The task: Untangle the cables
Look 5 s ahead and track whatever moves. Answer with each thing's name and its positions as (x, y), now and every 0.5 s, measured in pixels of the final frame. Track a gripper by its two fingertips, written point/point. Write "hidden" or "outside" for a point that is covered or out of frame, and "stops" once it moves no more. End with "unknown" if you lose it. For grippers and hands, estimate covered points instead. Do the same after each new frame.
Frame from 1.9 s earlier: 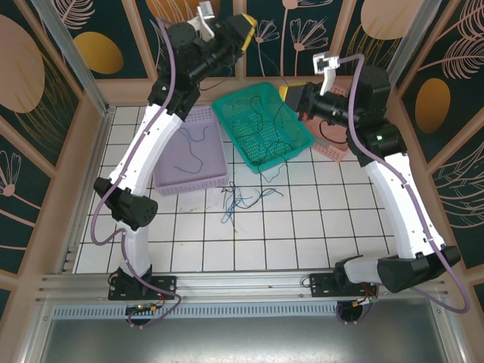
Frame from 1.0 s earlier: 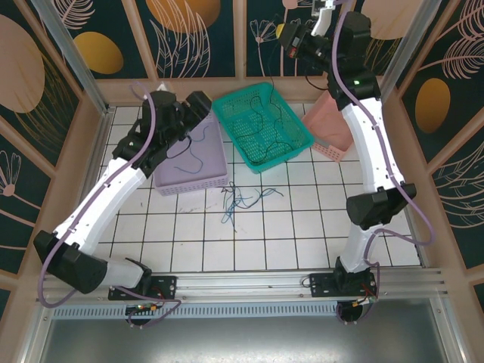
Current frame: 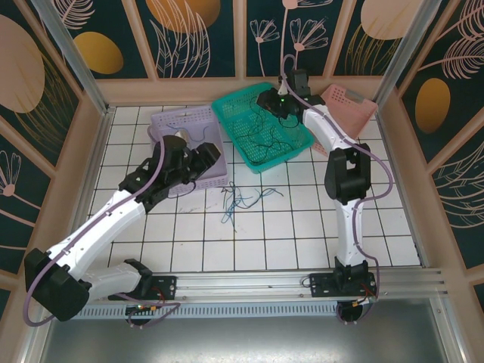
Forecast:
thin black cable: (244, 195) (244, 195) (244, 195) (244, 195) (244, 195) (245, 195) (266, 190) (276, 187) (278, 185) (280, 185) (268, 189)
thin blue cable: (234, 210) (234, 210) (234, 210) (234, 210) (234, 210) (239, 208) (265, 204) (280, 202) (284, 201) (284, 201) (288, 203)
thin blue cable: (251, 199) (251, 199) (251, 199) (251, 199) (251, 199) (259, 194) (283, 187) (293, 184) (296, 184) (297, 185) (302, 187)
robot's left gripper: (205, 162)/(217, 152) (205, 192)/(217, 184) (216, 212)/(225, 208) (221, 216)/(230, 213) (222, 214)/(229, 212) (221, 213)/(221, 213) (217, 214)/(217, 214) (231, 201)/(242, 197) (266, 207)/(280, 205) (274, 204)/(279, 204) (256, 194)/(256, 194)
robot's right gripper: (258, 102)/(264, 106) (278, 101)/(286, 108) (269, 198)/(275, 205) (269, 195)/(272, 201) (267, 192)/(267, 193) (280, 180)/(280, 180) (314, 172)/(314, 172) (320, 168)/(320, 168) (317, 171)/(317, 171) (317, 173)/(317, 174) (343, 173)/(343, 173)

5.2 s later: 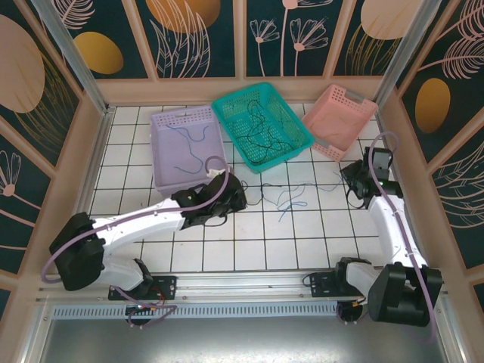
thin black cable: (259, 192) (249, 189) (237, 176) (180, 160) (172, 138) (213, 123) (237, 133) (248, 136) (268, 134) (293, 134) (300, 136)
thin blue cable: (304, 188) (296, 187) (295, 182) (304, 183) (311, 183) stops
robot's left gripper: (243, 197)/(243, 197) (225, 186)/(225, 186) (183, 169)/(183, 169) (139, 159)/(139, 159) (164, 133)/(164, 133) (225, 122)/(225, 122) (244, 126)/(244, 126) (245, 133)/(245, 133) (246, 145)/(246, 145) (251, 178)/(251, 178) (260, 198)/(260, 198)
robot's right gripper: (350, 174)/(350, 174) (349, 175)/(349, 175) (354, 180)/(354, 180) (354, 188)/(354, 188) (332, 176)/(338, 184) (301, 151)/(304, 164) (264, 140)/(262, 159) (248, 140)/(247, 143) (295, 118)/(295, 118) (340, 89)/(341, 89) (341, 76)/(341, 76)

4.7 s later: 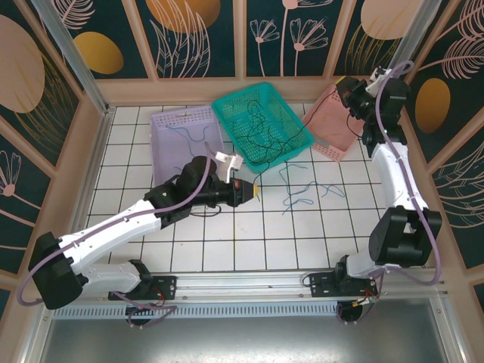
thin black cable: (299, 135) (301, 138) (306, 138) (309, 124) (298, 116) (281, 121) (272, 122) (259, 133) (254, 135) stops
robot's left gripper: (257, 189)/(257, 189) (260, 198)/(260, 198) (276, 209)/(276, 209) (277, 209)/(278, 210) (219, 139)/(240, 139) (221, 118)/(236, 112) (209, 142)/(222, 135) (208, 153)/(220, 147) (211, 156)/(223, 149) (220, 168)/(232, 162) (238, 177)/(247, 174)
robot's right gripper: (338, 80)/(338, 81) (343, 75)/(343, 75) (335, 68)/(335, 68) (332, 64)/(332, 64) (300, 69)/(300, 69) (281, 68)/(281, 68) (276, 64)/(276, 64) (247, 111)/(250, 112) (252, 97)/(263, 101) (311, 129)/(318, 137) (296, 190)/(302, 199)

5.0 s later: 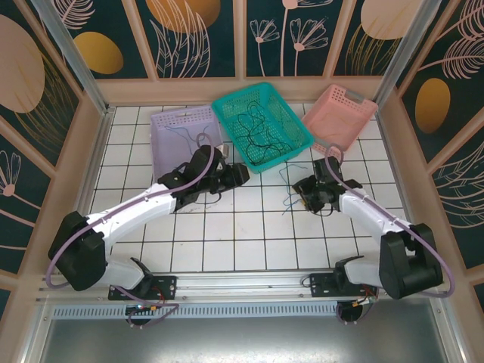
thin blue cable: (298, 200) (290, 196) (283, 191) (275, 185) (265, 186) (258, 189) (252, 188) (248, 188) (250, 188) (253, 188) (251, 181)
robot's left gripper: (238, 178)/(248, 174) (240, 185)/(249, 182) (237, 184)/(250, 179) (241, 182)/(254, 172) (234, 173)/(242, 156) (237, 150)/(247, 139) (241, 154)/(253, 146) (239, 151)/(244, 148) (232, 143)/(236, 141) (231, 153)/(241, 145) (238, 161)/(244, 145)
robot's right gripper: (296, 190)/(302, 200) (288, 195)/(292, 201) (280, 185)/(280, 185) (273, 175)/(273, 175) (263, 182)/(263, 182) (256, 180)/(256, 180) (248, 181)/(249, 181) (246, 183)/(246, 183) (247, 185)/(247, 185) (253, 184)/(253, 184) (247, 180)/(248, 180)

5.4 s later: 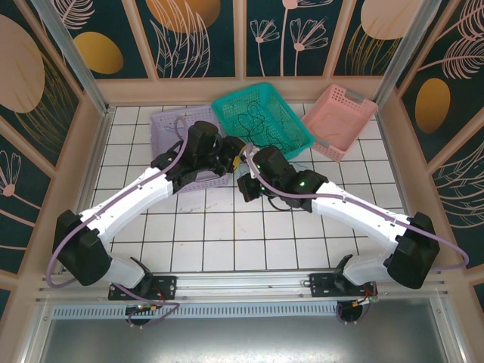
thin blue cable: (244, 178) (244, 180) (243, 180) (242, 180) (243, 180) (239, 173) (228, 157) (216, 159) (188, 150) (182, 151) (181, 157)
robot's left gripper: (240, 157)/(244, 147) (236, 150)/(236, 150) (238, 148)/(238, 148) (240, 150)/(240, 150) (240, 150)/(240, 150) (240, 147)/(240, 147) (208, 91)/(208, 91) (194, 100)/(194, 100) (170, 106)/(170, 106) (172, 110)/(173, 110) (174, 118)/(178, 116)
robot's right gripper: (240, 182)/(240, 182) (241, 182)/(241, 182) (242, 193)/(248, 192) (253, 193)/(261, 194) (241, 196)/(249, 198) (240, 194)/(240, 194) (242, 215)/(242, 215) (235, 215)/(236, 215) (205, 172)/(205, 171) (198, 171)/(207, 171) (202, 152)/(213, 152)

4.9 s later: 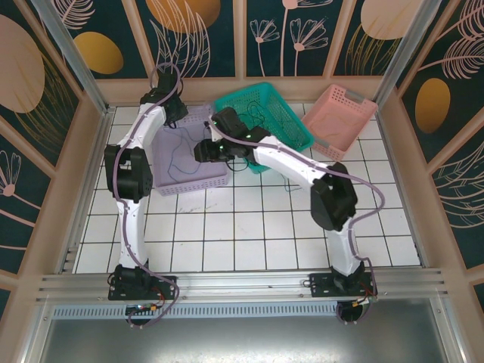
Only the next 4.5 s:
thin blue cable: (309, 181) (309, 181) (309, 181) (309, 181) (305, 180) (299, 178) (286, 180) (271, 194) (264, 197) (263, 198)
robot's left gripper: (173, 115)/(175, 114) (173, 119)/(190, 110) (178, 125)/(192, 116) (219, 166)/(230, 161) (221, 166)/(231, 161) (222, 165)/(234, 159) (235, 170)/(248, 162) (235, 187)/(249, 178) (238, 200)/(253, 193) (244, 204)/(254, 199)
robot's right gripper: (197, 156)/(208, 155) (258, 156)/(268, 160) (303, 170)/(310, 178) (304, 186)/(311, 195) (300, 183)/(304, 187) (304, 169)/(304, 169) (293, 163)/(293, 163) (276, 173)/(276, 173) (269, 176)/(269, 176) (268, 175)/(268, 175)

